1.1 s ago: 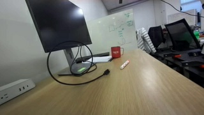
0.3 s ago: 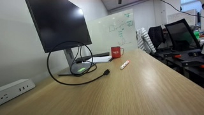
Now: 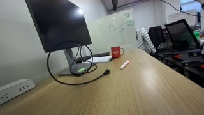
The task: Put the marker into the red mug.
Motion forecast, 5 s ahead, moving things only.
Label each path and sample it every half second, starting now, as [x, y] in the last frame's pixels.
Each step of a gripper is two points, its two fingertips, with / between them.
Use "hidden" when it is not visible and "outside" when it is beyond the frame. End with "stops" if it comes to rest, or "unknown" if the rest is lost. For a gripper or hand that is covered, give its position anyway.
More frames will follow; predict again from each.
white marker with red cap: [125, 65] [125, 65] [125, 65] [125, 65] [125, 65] [125, 65] [125, 65] [125, 65] [125, 65] [125, 64] [121, 60]
gripper: [114, 11]/[116, 5] [118, 32]/[127, 30] [118, 35]/[130, 32] [114, 49]/[129, 48] [113, 62]/[127, 63] [117, 66]/[124, 66] [121, 65]/[122, 65] [121, 65]/[124, 65] [120, 66]/[129, 65] [123, 67]/[126, 67] [115, 62]/[118, 63]

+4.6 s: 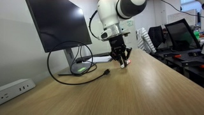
white marker with red cap: [126, 64] [120, 59] [116, 54] [112, 49] [106, 46] [109, 43] [113, 39] [113, 40] [113, 40] [113, 41] [114, 50]
gripper: [123, 67]/[126, 66] [114, 61]/[116, 61] [111, 54]/[112, 54] [106, 49]/[105, 49] [101, 43]/[99, 44] [104, 40]/[102, 41] [111, 35]/[109, 36] [116, 33]/[114, 34] [116, 33]/[114, 34] [112, 37]/[110, 38] [111, 42]/[109, 43]

